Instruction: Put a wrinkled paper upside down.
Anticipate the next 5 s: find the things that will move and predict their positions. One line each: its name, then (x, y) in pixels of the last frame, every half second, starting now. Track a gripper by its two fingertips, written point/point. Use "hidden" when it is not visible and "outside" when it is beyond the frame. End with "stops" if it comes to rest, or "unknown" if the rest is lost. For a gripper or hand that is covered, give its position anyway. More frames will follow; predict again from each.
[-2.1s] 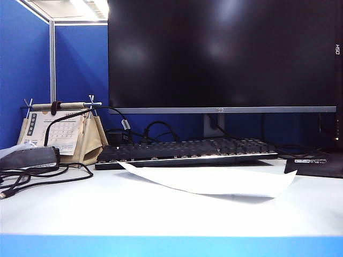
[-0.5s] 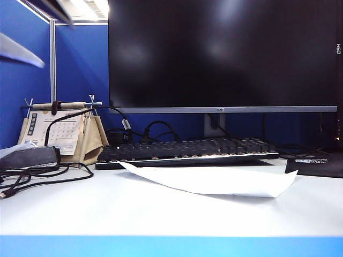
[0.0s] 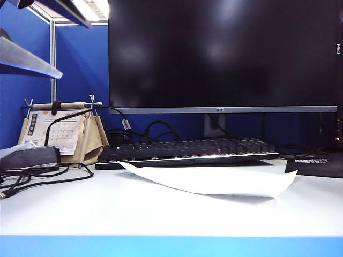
wrinkled white paper: (210, 179) (210, 179) (210, 179) (210, 179) (210, 179) (204, 180) (205, 179) (232, 150) (262, 116) (273, 119) (246, 151)
robot's left gripper: (60, 77)/(86, 28) (63, 73)/(87, 22) (51, 88)/(79, 36) (51, 88)/(79, 36) (57, 81)/(84, 30) (57, 81)/(84, 30) (57, 81)/(84, 28) (58, 79)/(85, 27) (64, 70)/(88, 19) stops
robot's right gripper: (341, 20)/outside (314, 93)/outside (291, 140)/(323, 163) (286, 154)/(318, 174) (268, 159)/(298, 181) (273, 170)/(286, 180) (279, 173)/(281, 174) (296, 112)/(297, 113) (312, 12)/(314, 13) (269, 20)/(270, 22) (230, 22)/(231, 24)

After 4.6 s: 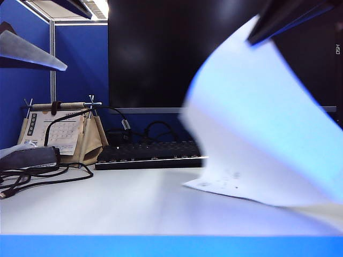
wrinkled white paper: (266, 134) (239, 157) (211, 181) (217, 183) (246, 183) (254, 191) (249, 195) stops
robot's left gripper: (64, 70)/(88, 19) (65, 70)/(88, 19) (65, 70)/(88, 19) (63, 73)/(86, 20) (64, 72)/(86, 17) (65, 71)/(86, 14) (65, 69)/(89, 18) outside outside outside outside
robot's right gripper: (247, 42)/(248, 43) (230, 33)/(231, 35) (195, 53)/(197, 56) (222, 145)/(224, 146) (237, 178)/(239, 179) (208, 170)/(221, 177) (197, 147)/(220, 164) (244, 3)/(261, 18) outside outside outside

